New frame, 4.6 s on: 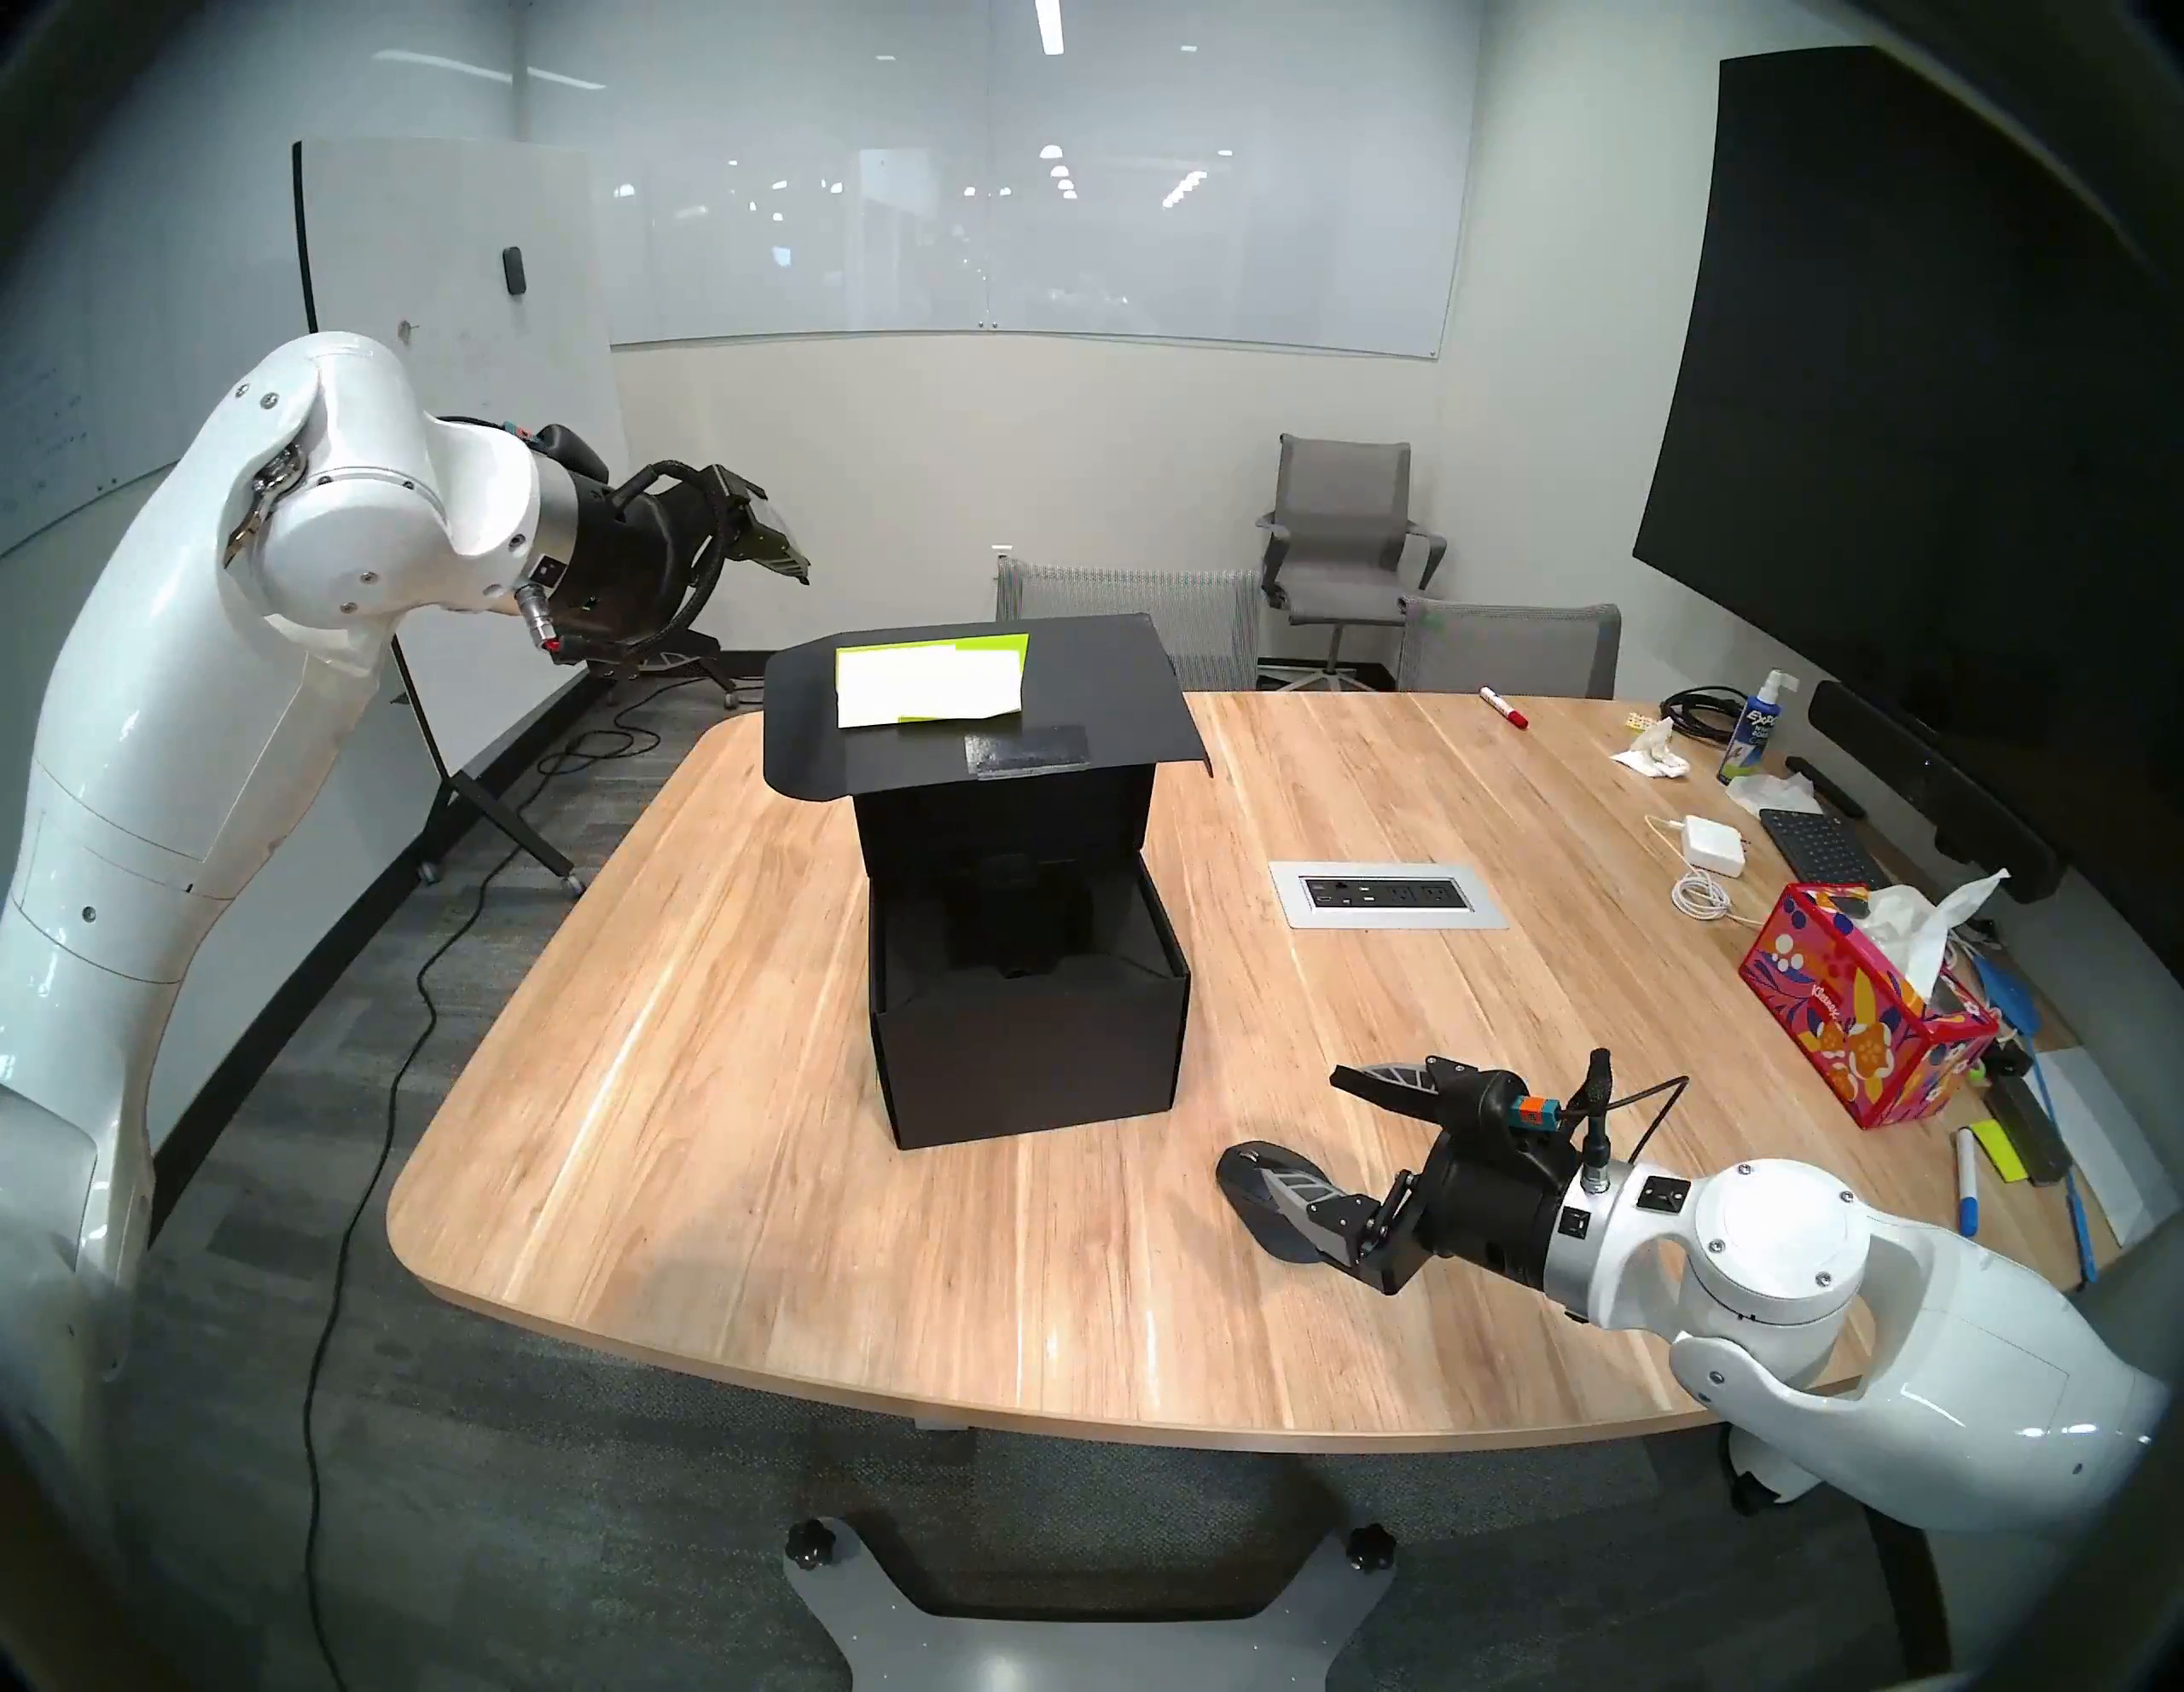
robot's left gripper: (718, 635)/(799, 564) (690, 680)/(775, 617) (703, 748)/(792, 702) (707, 783)/(798, 746) (733, 829)/(830, 803) (790, 901)/(894, 880) (827, 902)/(934, 879) (851, 877)/(954, 848) (865, 826)/(968, 791) (882, 762)/(981, 722) (913, 702)/(1008, 657)

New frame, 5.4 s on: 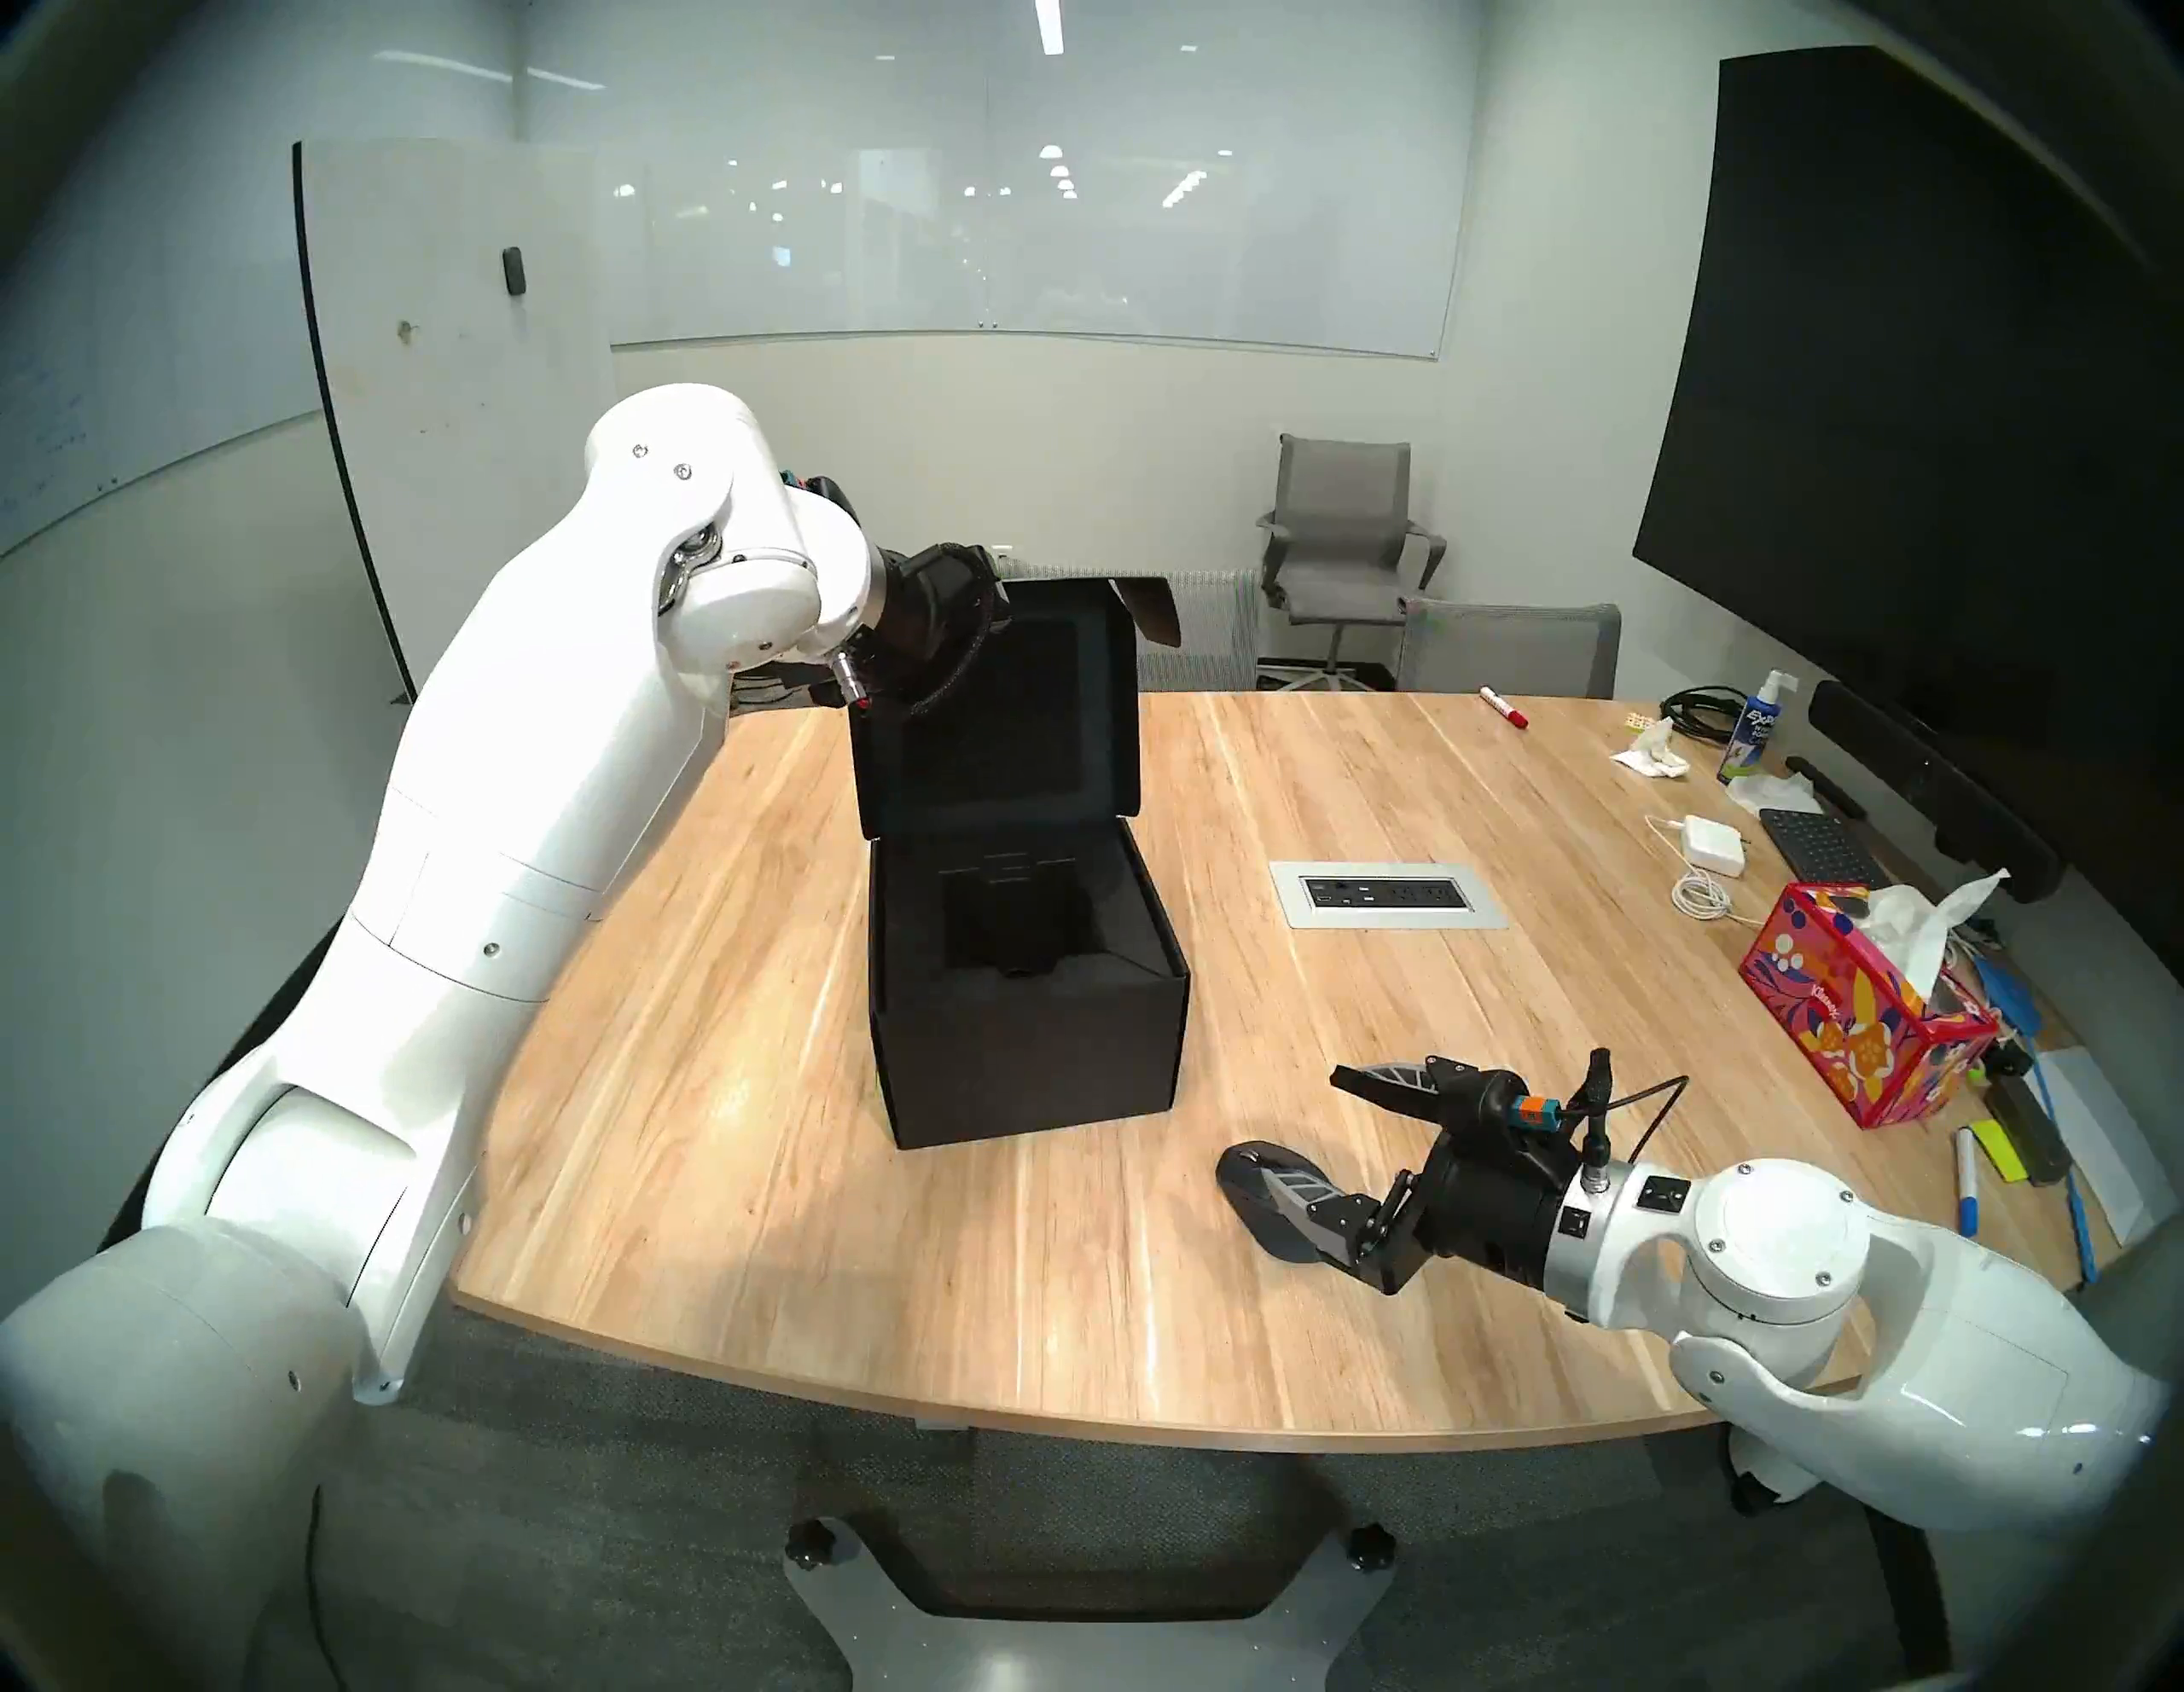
black cardboard box: (1014, 860) (1014, 899) (1018, 941) (1020, 959) stops
robot's left gripper: (905, 669)/(997, 620) (905, 640)/(995, 585) (894, 647)/(992, 602) (815, 721)/(917, 693) (723, 796)/(826, 780) (688, 825)/(785, 813) (701, 839)/(788, 828) (729, 818)/(810, 816) (742, 791)/(816, 803) (756, 790)/(818, 824) (736, 813)/(780, 877)

